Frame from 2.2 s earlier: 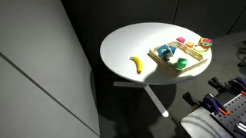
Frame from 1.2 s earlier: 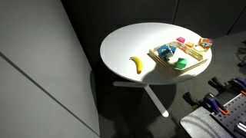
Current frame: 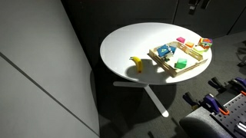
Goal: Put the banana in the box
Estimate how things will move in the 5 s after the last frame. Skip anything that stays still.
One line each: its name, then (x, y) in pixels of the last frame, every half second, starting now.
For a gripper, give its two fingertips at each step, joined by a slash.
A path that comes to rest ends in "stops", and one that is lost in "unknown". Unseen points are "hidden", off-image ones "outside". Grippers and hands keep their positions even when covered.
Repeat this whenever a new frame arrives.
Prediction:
black robot gripper: (191, 14)/(203, 8) (179, 26)/(191, 21) (179, 28)/(190, 22) (175, 33)/(186, 28) (170, 39)/(181, 34) (163, 47)/(174, 42) (153, 54)/(165, 49) (147, 58)/(159, 53) (142, 60)/(154, 55) (140, 62)/(151, 57) (139, 63)/(150, 58)

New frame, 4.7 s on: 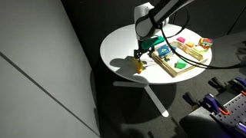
yellow banana: (138, 64) (139, 64) (141, 63) (142, 63) (142, 61) (144, 57) (149, 53) (159, 49) (168, 47) (176, 48) (178, 51)
black robot gripper: (139, 62)/(151, 57) (139, 64)/(150, 59) (141, 64)/(147, 61) (141, 63)/(146, 61) (141, 62)/(146, 60) (143, 58)/(148, 56) (148, 54)/(153, 52) (158, 50)/(164, 48) (167, 49)/(173, 46) (175, 49)/(181, 47) (176, 50)/(185, 47)

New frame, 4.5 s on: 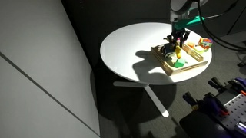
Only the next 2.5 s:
yellow banana: (176, 48) (178, 51) (180, 55) (182, 58) stops
black robot gripper: (175, 49)/(181, 47) (175, 50)/(184, 47) (176, 50)/(188, 47) (178, 50)/(191, 46) (179, 45)/(193, 40) (179, 37)/(193, 31)

